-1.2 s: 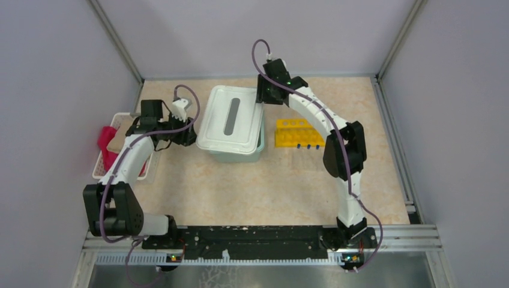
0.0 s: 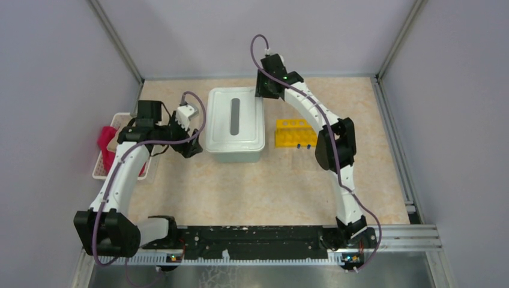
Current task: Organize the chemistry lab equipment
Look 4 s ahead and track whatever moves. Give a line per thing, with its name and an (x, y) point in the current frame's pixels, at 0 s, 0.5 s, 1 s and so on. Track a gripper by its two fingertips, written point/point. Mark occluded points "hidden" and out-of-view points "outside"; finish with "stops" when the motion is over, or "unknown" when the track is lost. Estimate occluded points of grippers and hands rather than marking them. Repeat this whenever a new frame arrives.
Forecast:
robot's left gripper: (190, 137)/(203, 149) (193, 135)/(205, 146) (176, 123)/(193, 129) (169, 124)/(188, 128) (177, 138)/(195, 142) (177, 138)/(196, 143) (178, 135)/(196, 139) stops
robot's right gripper: (257, 95)/(266, 96) (256, 93)/(264, 94) (256, 92)/(274, 94) (321, 72)/(344, 83) (356, 150)/(376, 164) (357, 146)/(375, 162) (352, 142)/(372, 155) (336, 140)/(358, 146) (338, 136)/(361, 143)

